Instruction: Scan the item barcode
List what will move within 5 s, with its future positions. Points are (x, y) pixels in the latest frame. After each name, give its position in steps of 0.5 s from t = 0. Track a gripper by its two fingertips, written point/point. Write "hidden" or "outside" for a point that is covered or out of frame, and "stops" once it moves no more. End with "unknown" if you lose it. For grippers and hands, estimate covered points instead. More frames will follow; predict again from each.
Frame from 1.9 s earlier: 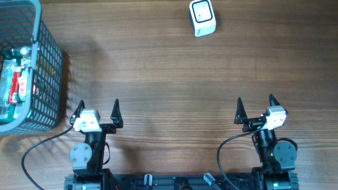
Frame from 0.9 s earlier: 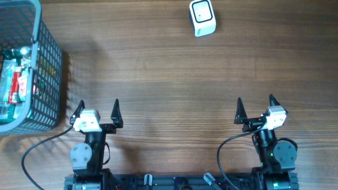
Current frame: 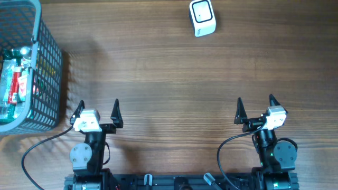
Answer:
yellow bottle with silver cap: (40, 63) (40, 63) (40, 63) (40, 63) (40, 63) (40, 63) (40, 63) (40, 63) (38, 61) (7, 27) (42, 11)
robot's left gripper: (84, 100)/(112, 99) (84, 100)/(112, 99) (61, 82)/(99, 87) (56, 4)/(93, 6) outside/(5, 23) (3, 57)/(21, 39) (15, 60)/(29, 46) (27, 62)/(35, 53) (30, 62)/(35, 56) outside outside

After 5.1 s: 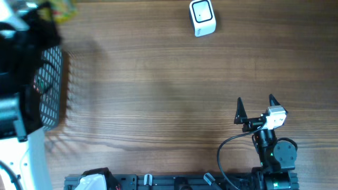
yellow bottle with silver cap: (53, 9) (176, 58) hidden hidden (209, 82) stops
robot's left gripper: (42, 5)/(49, 1) (172, 46)/(178, 46) (206, 69)/(212, 70) (204, 76)/(221, 78) (152, 1)/(187, 0) outside (10, 90)/(33, 71) (22, 95)/(43, 78) (32, 96)/(45, 85) (20, 83)/(30, 74) outside

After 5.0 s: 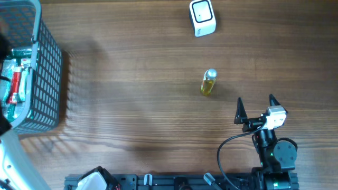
pink tissue pack: hidden (98, 37) hidden hidden (182, 79) stops
small jar with green lid: hidden hidden (173, 78) (182, 87) stops
flat green and white packet: (17, 84) (17, 84) (17, 84) (17, 84) (17, 84) hidden (17, 84) (17, 84) (17, 84) hidden (42, 26)
robot's left gripper: outside (109, 51)/(122, 45) (168, 77)/(180, 74) (174, 85)/(192, 81) (142, 45)/(170, 38) outside outside/(13, 69) (11, 87)/(37, 88) (21, 89)/(28, 89) outside (7, 4)/(14, 3)

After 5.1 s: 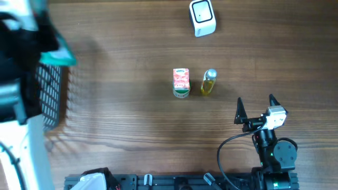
flat green and white packet: (42, 26) (127, 60) (135, 81) stops
red stick sachet: hidden (125, 55) hidden (139, 81) stops
robot's left gripper: (39, 13)/(45, 13) (131, 64)/(134, 64) (136, 85)/(143, 85) (120, 67)/(145, 65) (86, 71)/(110, 64) stops
robot's right gripper: (239, 99)/(268, 95) (239, 99)/(268, 95) (239, 99)/(268, 95) (239, 99)/(268, 95) (239, 99)/(268, 95) (238, 98)/(267, 94) (249, 92)/(282, 87) (233, 71)/(257, 73) (203, 73)/(228, 78) (202, 76)/(222, 80) (206, 77)/(217, 77)

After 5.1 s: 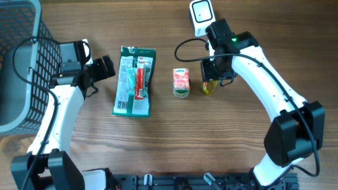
yellow bottle with silver cap: (211, 82) (211, 82) (211, 82) (211, 82) (211, 83) (217, 75) (208, 86) (207, 91) (222, 70) hidden hidden
robot's right gripper: (203, 78)/(220, 76) (200, 78)/(226, 78) (200, 78)/(225, 78) (204, 79)/(222, 79) (208, 80)/(218, 80) (221, 71)/(227, 72) (217, 85)/(219, 84) (216, 90)/(218, 88) (235, 72)/(242, 72) (209, 19)/(217, 16) (200, 1)/outside

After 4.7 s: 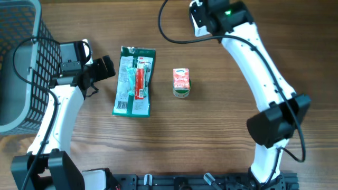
yellow bottle with silver cap: hidden hidden hidden hidden (292, 33) (291, 56) (291, 71) stops
pink tissue pack: (181, 79) (181, 79) (181, 79) (181, 79) (181, 79) (181, 79) (181, 79) (180, 79) (179, 78) (180, 78) (201, 75)
robot's right gripper: (202, 5)/(210, 0) outside (201, 4)/outside (203, 4)/outside (290, 29)/(299, 31) (291, 67)/(299, 71) (285, 38)/(307, 48) (183, 73)/(196, 71) (178, 81)/(186, 80) (183, 79)/(188, 79) (204, 74)/(204, 74)

